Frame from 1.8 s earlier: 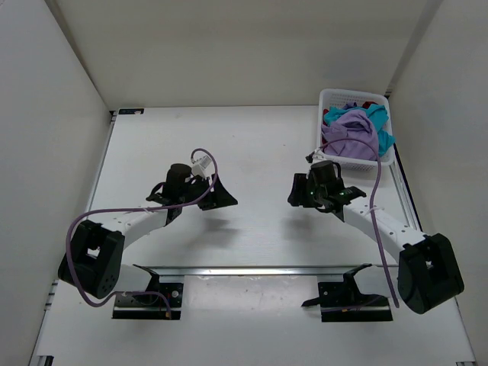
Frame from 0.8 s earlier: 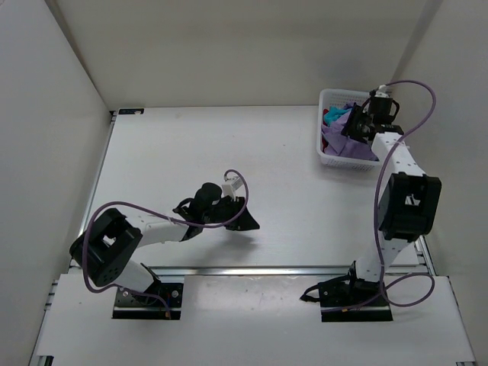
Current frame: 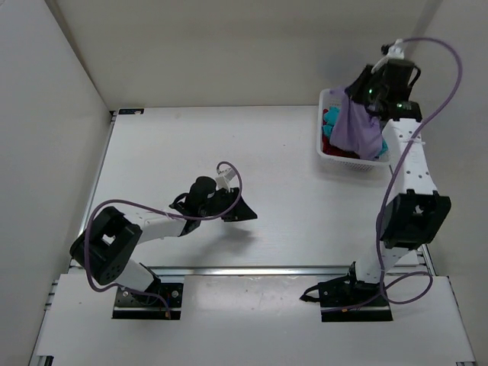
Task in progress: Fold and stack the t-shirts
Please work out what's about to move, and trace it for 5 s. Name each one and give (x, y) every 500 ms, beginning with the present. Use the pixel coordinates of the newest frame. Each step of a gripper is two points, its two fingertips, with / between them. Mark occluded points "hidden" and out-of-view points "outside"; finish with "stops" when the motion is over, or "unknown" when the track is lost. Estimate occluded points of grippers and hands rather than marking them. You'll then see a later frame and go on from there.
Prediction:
purple t-shirt: (355, 126) (321, 81) (292, 133) (267, 180) (267, 181) (266, 181) (265, 180) (272, 189) (274, 199) (265, 191) (253, 179)
teal t-shirt: (358, 127) (366, 101) (362, 101) stops
robot's left gripper: (251, 215)/(257, 215) (217, 175)/(222, 172) (213, 172)/(219, 170) (214, 185)/(222, 183) (194, 184)/(203, 176) (201, 179)/(207, 174) (202, 159)/(202, 159) (192, 148)/(199, 144) (215, 183)/(221, 181) (202, 149)/(202, 149) (157, 105)/(157, 105)
robot's right gripper: (347, 86)/(347, 86) outside (273, 95)/(273, 95) (221, 108)/(232, 105) (296, 181)/(298, 181) (293, 199)/(304, 202) (290, 174)/(290, 174) (294, 147)/(294, 147) (307, 193)/(307, 193) (300, 148)/(300, 148) (301, 123)/(301, 123)

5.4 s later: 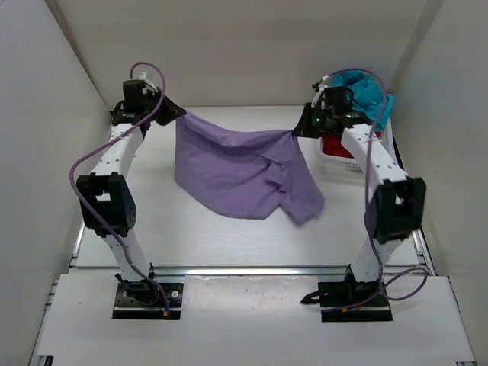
purple t-shirt: (244, 169) (238, 162) (234, 157) (242, 165) (242, 162) stops
robot's left gripper: (183, 111)/(183, 111) (135, 83)/(135, 83) (130, 77)/(130, 77) (172, 136)/(174, 135) (183, 129)/(186, 128) (191, 213)/(201, 207) (192, 216)/(199, 210) (191, 214)/(196, 209) (192, 207)/(192, 207) (177, 192)/(177, 192) (178, 188)/(178, 188)
robot's right gripper: (293, 132)/(293, 132) (279, 118)/(279, 118) (302, 77)/(302, 77) (270, 115)/(273, 115) (291, 113)/(291, 113) (308, 155)/(308, 155) (318, 144)/(325, 145) (289, 178)/(296, 178) (294, 201)/(301, 202) (310, 204)/(320, 207) (307, 203)/(307, 203)

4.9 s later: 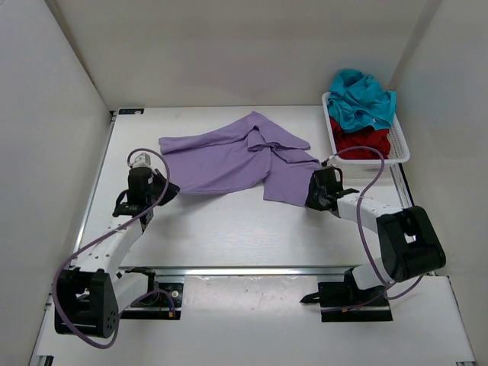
purple t-shirt: (241, 158) (245, 161) (249, 166) (239, 163) (238, 162) (239, 162) (241, 164) (243, 169) (243, 171) (242, 162) (239, 158)
robot's left gripper: (177, 187)/(177, 187) (161, 112)/(161, 112) (115, 72)/(115, 72) (158, 89)/(158, 89) (96, 34)/(96, 34) (146, 162)/(146, 162) (152, 188)/(152, 188) (153, 191)/(153, 191) (151, 189)/(151, 189) (151, 181)/(151, 181) (150, 162)/(150, 162)
robot's right gripper: (307, 202)/(307, 203) (334, 115)/(334, 115) (368, 45)/(368, 45) (315, 75)/(315, 75) outside (321, 186)/(321, 186) (319, 220)/(319, 220) (325, 231)/(325, 231) (318, 229)/(318, 229) (312, 165)/(312, 165) (304, 150)/(304, 150)

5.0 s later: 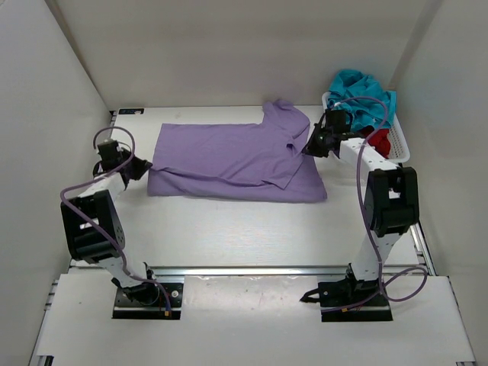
purple t-shirt: (239, 158) (239, 158) (239, 158) (241, 159) (247, 165) (249, 167) (249, 166) (241, 170) stops
robot's left gripper: (150, 164)/(150, 164) (142, 174)/(147, 164) (150, 204)/(156, 196) (155, 194)/(156, 192) (150, 191)/(150, 191) (151, 205)/(156, 197) (161, 196)/(163, 194) (146, 196)/(146, 196) (145, 219)/(152, 208) (212, 191)/(220, 189) (242, 201)/(249, 199)
robot's right gripper: (304, 150)/(304, 150) (306, 147)/(310, 149) (319, 195)/(323, 197) (317, 196)/(318, 196) (325, 201)/(325, 201) (327, 218)/(327, 218) (323, 217)/(323, 217) (322, 216)/(322, 216) (324, 220)/(328, 223) (311, 176)/(312, 176) (300, 154)/(308, 155)

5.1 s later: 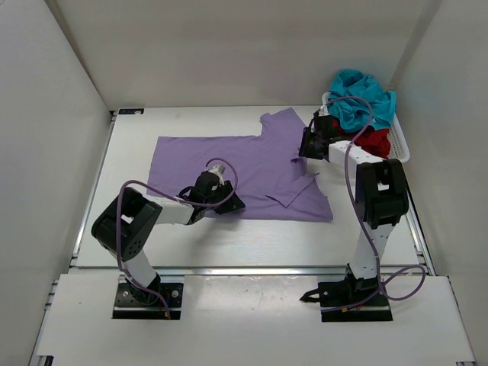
purple t-shirt: (239, 173) (239, 173) (240, 172) (241, 172) (241, 172) (241, 172) (241, 172) (241, 172) (241, 172) (240, 175) (235, 184)
robot's left gripper: (239, 207)/(245, 205) (239, 206)/(244, 204) (235, 206)/(240, 204) (233, 206)/(238, 204) (237, 207)/(242, 205) (235, 208)/(240, 206) (233, 210)/(238, 208) (233, 209)/(238, 207) (236, 212)/(241, 210) (223, 206)/(228, 204) (211, 226)/(216, 223)
robot's right gripper: (301, 152)/(307, 153) (302, 156)/(302, 156) (327, 154)/(327, 154) (323, 148)/(331, 149) (299, 187)/(299, 187) (283, 197)/(286, 197) (287, 201)/(291, 202) (284, 196)/(284, 196) (272, 161)/(275, 162) (287, 208)/(287, 208) (287, 223)/(287, 223)

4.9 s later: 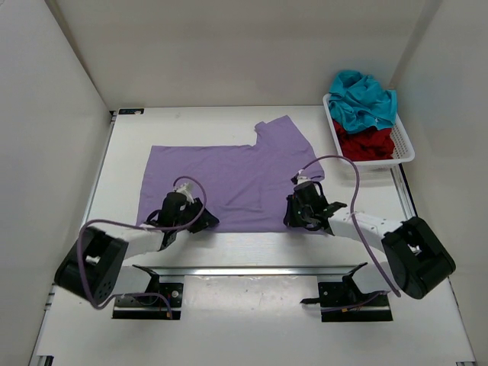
robot's left gripper: (213, 223)/(218, 221) (191, 174)/(194, 172) (148, 150)/(152, 146) (144, 153)/(152, 147) (149, 151)/(149, 151) (152, 153)/(152, 153) (157, 150)/(157, 150) (159, 150)/(159, 150) (159, 150)/(159, 150) (157, 150)/(157, 150) (149, 159)/(149, 159)
robot's right gripper: (285, 220)/(285, 220) (283, 206)/(284, 206) (274, 215)/(274, 215) (271, 217)/(271, 217) (271, 208)/(272, 208) (279, 137)/(280, 137) (283, 122)/(294, 124) (281, 117)/(288, 122) (277, 120)/(279, 121) (284, 120)/(284, 120) (305, 133)/(305, 133)

